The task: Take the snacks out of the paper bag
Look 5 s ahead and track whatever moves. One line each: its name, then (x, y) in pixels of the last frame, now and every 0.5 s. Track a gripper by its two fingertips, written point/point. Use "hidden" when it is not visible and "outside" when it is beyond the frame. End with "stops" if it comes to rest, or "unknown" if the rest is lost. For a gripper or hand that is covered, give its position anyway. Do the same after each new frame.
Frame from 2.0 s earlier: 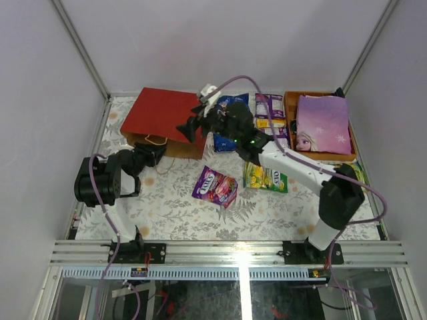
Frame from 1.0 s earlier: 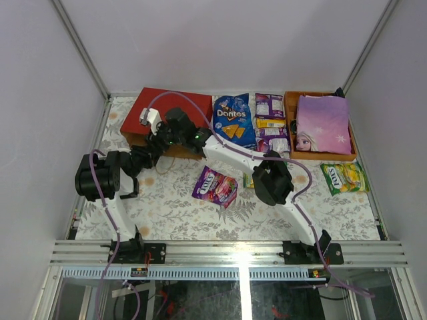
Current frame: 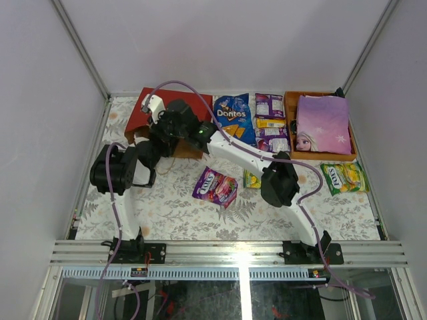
red paper bag: (169, 123) (170, 123) (171, 124) (171, 125) (171, 127) (175, 129) stops
teal Fox's candy packet: hidden hidden hidden hidden (178, 149) (156, 171) (134, 184) (124, 184) (115, 179) (128, 156) (129, 130)
robot's left gripper: (177, 138)/(177, 132) (181, 136)/(182, 129) (185, 133)/(186, 126) (184, 134)/(184, 134) (178, 144)/(178, 144) (149, 171)/(149, 171) (133, 199)/(133, 199) (121, 197)/(121, 196) (116, 193)/(116, 192) (125, 168)/(125, 168) (118, 138)/(118, 138)
robot's right gripper: (150, 130)/(150, 130) (153, 129)/(153, 129) (156, 128)/(156, 128) (158, 126)/(158, 126) (162, 120)/(162, 120) (163, 117)/(163, 117) (164, 116)/(164, 116) (167, 109)/(167, 109) (167, 110)/(167, 110) stops

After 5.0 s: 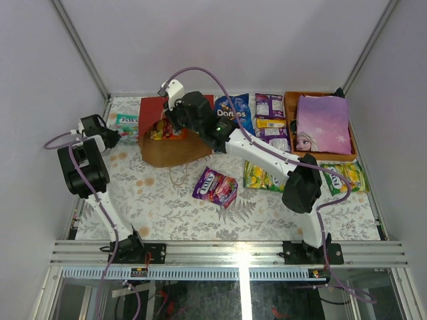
red paper bag: (176, 130) (176, 129) (176, 125) (176, 124) (177, 125) (177, 125) (176, 123) (175, 116) stops
teal Fox's candy packet: (129, 128) (126, 113) stops
orange Fox's candy packet: (168, 129) (169, 129) (170, 126) (170, 125) hidden hidden hidden hidden hidden (169, 112) (169, 112)
robot's left gripper: (117, 136)/(117, 136) (109, 117)/(110, 114) (108, 134)/(117, 116) (141, 145)/(154, 131) (138, 154)/(145, 146) (138, 157)/(146, 150) (139, 145)/(145, 141) (137, 130)/(144, 124) (170, 151)/(175, 146) (181, 141)/(183, 136) (177, 130)/(176, 124)
robot's right gripper: (166, 113)/(166, 113) (163, 105)/(163, 105) (168, 110)/(168, 110) (166, 113)/(166, 113) (168, 119)/(168, 119) (168, 118)/(168, 118) (168, 118)/(168, 118) (168, 118)/(168, 118) (170, 117)/(170, 117) (171, 99)/(171, 99) (172, 101)/(172, 101)

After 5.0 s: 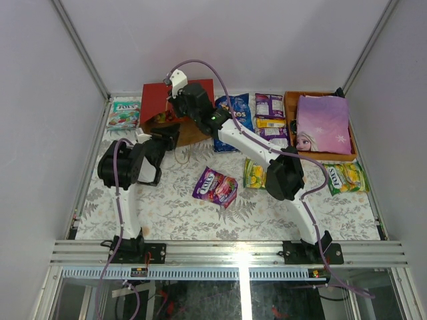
red paper bag: (177, 113) (177, 115) (177, 115) (179, 116) (184, 108) (180, 114) (181, 122) (181, 114) stops
orange Fox's candy packet: (169, 112) (169, 113) (171, 114) (171, 115) (175, 112) (175, 118) (178, 128) (169, 148) (158, 170) (137, 171) (127, 168)
robot's left gripper: (176, 130)/(176, 124) (181, 121)/(180, 112) (183, 132)/(182, 122) (184, 128)/(184, 118) (182, 118)/(182, 118) (179, 123)/(179, 123) (178, 124)/(178, 124) (170, 137)/(170, 137) (155, 154)/(155, 154) (140, 159)/(140, 159) (127, 153)/(127, 153)
robot's right gripper: (172, 101)/(172, 101) (173, 100)/(173, 100) (177, 102)/(177, 102) (177, 102)/(177, 102) (180, 103)/(180, 103) (178, 97)/(178, 97) (176, 98)/(176, 98) (189, 100)/(189, 100) (190, 99)/(190, 99) stops

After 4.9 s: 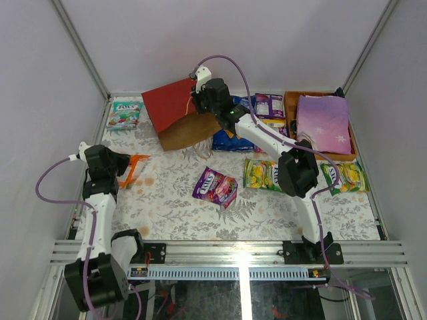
red paper bag: (182, 113) (182, 113) (182, 113) (182, 114) (182, 114) (183, 114) (186, 120) (193, 133) (198, 137) (192, 136) (185, 131)
orange Fox's candy packet: (129, 170) (110, 152) (107, 163) (110, 167) (116, 165) (122, 162) stops
robot's left gripper: (130, 154)/(130, 154) (109, 144)/(109, 144) (113, 163)/(113, 163) (143, 164)/(143, 164) (147, 156)/(147, 155) (136, 146)/(148, 130) (127, 136)/(141, 121) (123, 130)/(139, 115) (137, 134)/(152, 121) (142, 137)/(156, 124) (143, 140)/(157, 127)
robot's right gripper: (193, 100)/(193, 100) (192, 102)/(192, 102) (191, 105)/(191, 105) (190, 108)/(190, 108) (190, 108)/(190, 108) (191, 110)/(191, 110) (193, 105)/(193, 105) (189, 88)/(189, 88) (183, 88)/(183, 88) (174, 94)/(175, 94) (172, 100)/(189, 88)

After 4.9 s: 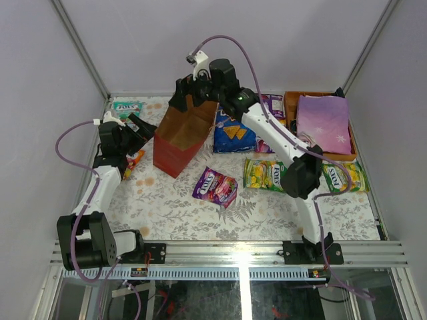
red paper bag: (184, 135) (187, 125) (190, 126) (188, 125) (181, 123) (181, 123) (181, 123) (181, 123) (177, 121) (171, 114) (175, 110)
robot's left gripper: (144, 140)/(157, 127) (143, 142)/(156, 128) (141, 146)/(154, 132) (143, 147)/(155, 133) (146, 146)/(158, 132) (145, 145)/(158, 132) (146, 146)/(158, 132) (147, 147)/(159, 134) (148, 149)/(160, 135) (152, 140)/(163, 126) (148, 124)/(160, 110)
robot's right gripper: (169, 102)/(185, 91) (222, 84)/(246, 72) (241, 121)/(258, 131) (230, 115)/(242, 129) (199, 75)/(212, 85) (230, 62)/(246, 67) (252, 110)/(263, 122) (212, 127)/(224, 139) (199, 120)/(210, 132) (187, 103)/(199, 114) (192, 103)/(204, 114)

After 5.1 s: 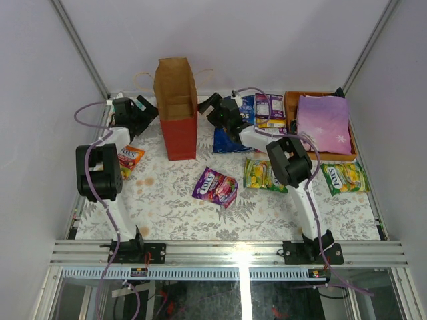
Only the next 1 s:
robot's left gripper: (147, 124)/(159, 110) (123, 121)/(136, 106) (131, 144)/(147, 132)
robot's right gripper: (197, 105)/(209, 117) (229, 90)/(242, 101) (258, 130)/(277, 137)

